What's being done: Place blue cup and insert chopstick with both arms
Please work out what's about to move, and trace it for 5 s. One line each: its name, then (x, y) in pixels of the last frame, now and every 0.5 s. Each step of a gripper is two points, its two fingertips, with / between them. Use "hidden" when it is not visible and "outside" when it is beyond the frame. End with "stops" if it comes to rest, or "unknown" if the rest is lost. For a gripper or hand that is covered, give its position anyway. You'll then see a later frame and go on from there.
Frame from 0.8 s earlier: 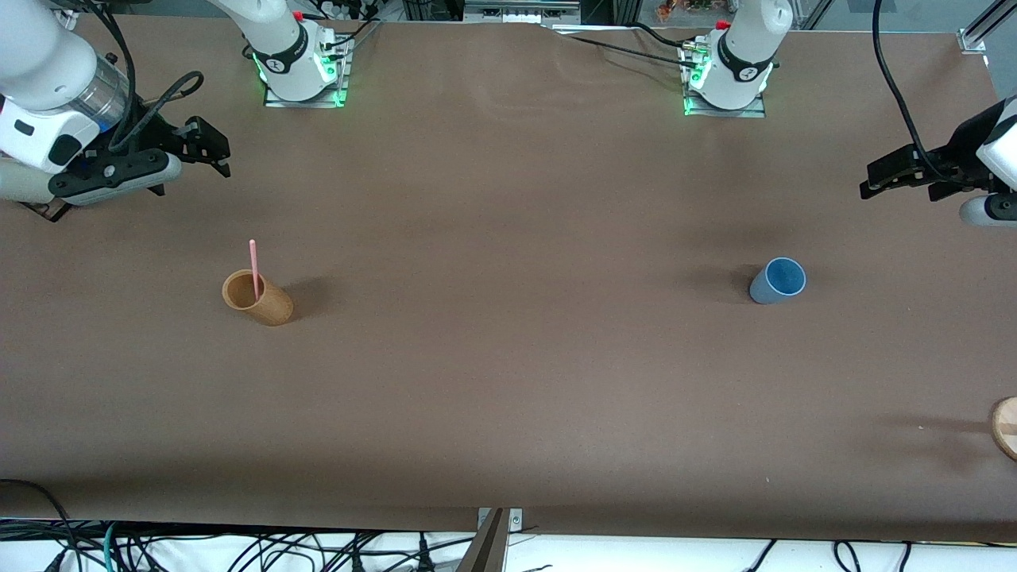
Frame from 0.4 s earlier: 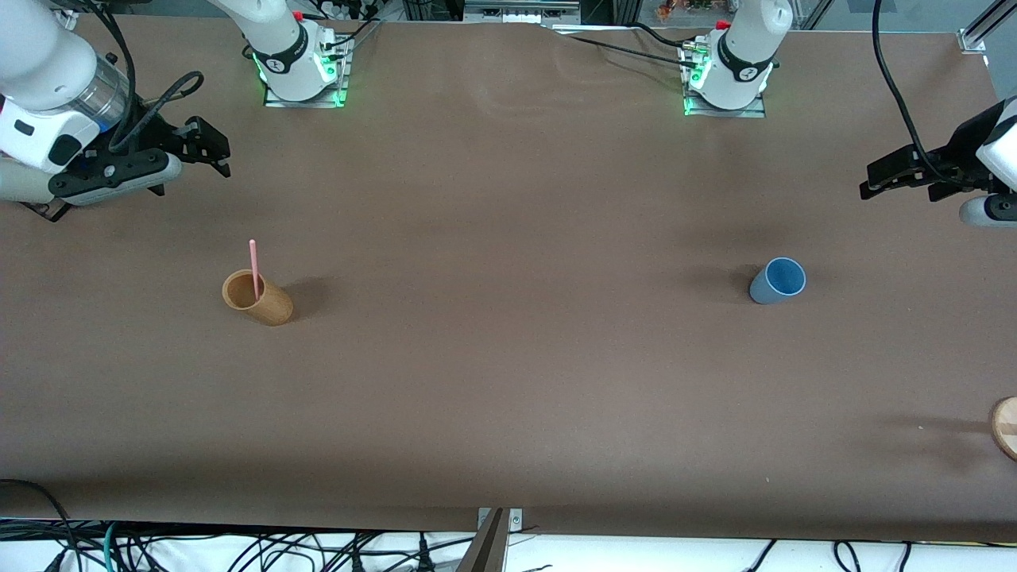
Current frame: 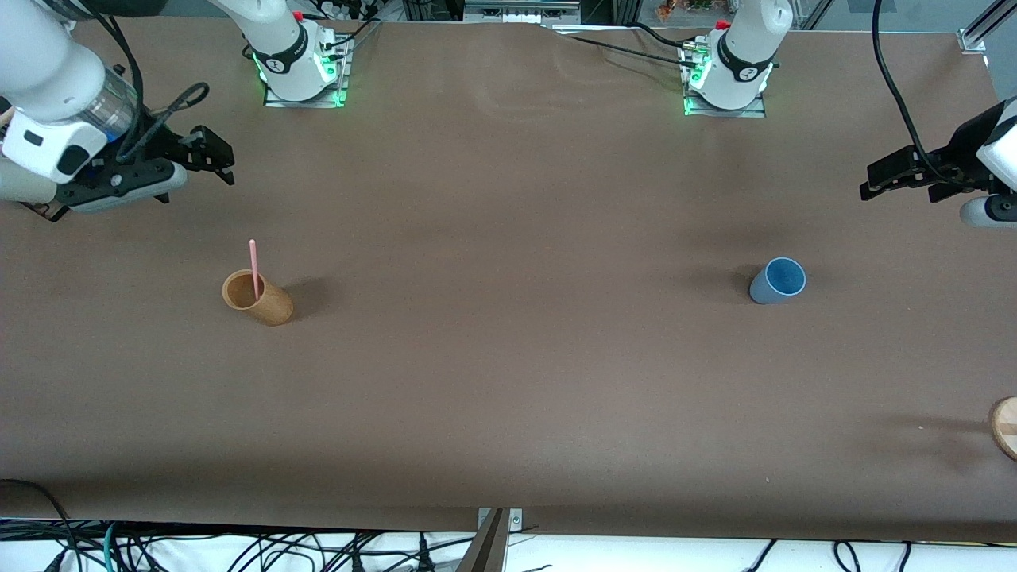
blue cup: (777, 281) (777, 281) (777, 281) (775, 281) (772, 283) (769, 284) (728, 283) (687, 281) (663, 280) hidden hidden
pink chopstick: (254, 275) (254, 275) (254, 275) (254, 275) (254, 275) (264, 274) (255, 256) (247, 237) (247, 218) (273, 204) (321, 207)
brown wooden cup: (257, 297) (257, 297) (257, 297) (257, 297) (257, 297) (286, 304) stops
robot's left gripper: (864, 193)/(928, 195) (848, 210)/(909, 211) (800, 266)/(852, 266) (762, 277)/(808, 278) (751, 276)/(796, 277) (743, 274)/(784, 275) (754, 277)/(762, 277) (738, 284)/(740, 284) (595, 265)/(597, 264) (523, 265)/(525, 264) (522, 276)/(530, 271)
robot's right gripper: (168, 198)/(228, 181) (202, 238)/(254, 224) (211, 252)/(255, 246) (222, 256)/(263, 251) (242, 257)/(268, 255) (254, 257)/(258, 257) (250, 251)/(254, 251) (239, 224)/(243, 225) (223, 189)/(228, 190) (259, 174)/(264, 175) (311, 186)/(316, 187)

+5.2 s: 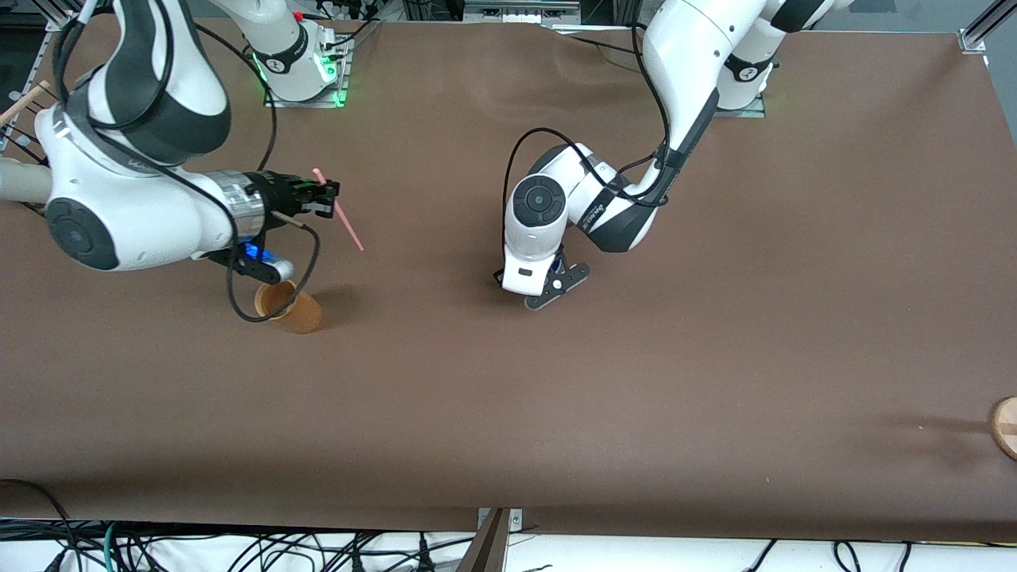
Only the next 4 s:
pink chopstick: (338, 210) (404, 205) (504, 213) (541, 233) (544, 237) (547, 242) (557, 245) stops
robot's left gripper: (516, 281)/(535, 269) (550, 279)/(595, 261) (701, 266)/(758, 264) (859, 226)/(922, 222) (865, 201)/(929, 201) (863, 202)/(926, 203) stops
robot's right gripper: (332, 186)/(337, 188) (400, 182)/(404, 185) (505, 189)/(509, 192) (549, 209)/(552, 213) (549, 211)/(553, 215) (541, 212)/(558, 230) (476, 220)/(514, 251) (292, 237)/(344, 242) (187, 233)/(246, 220)

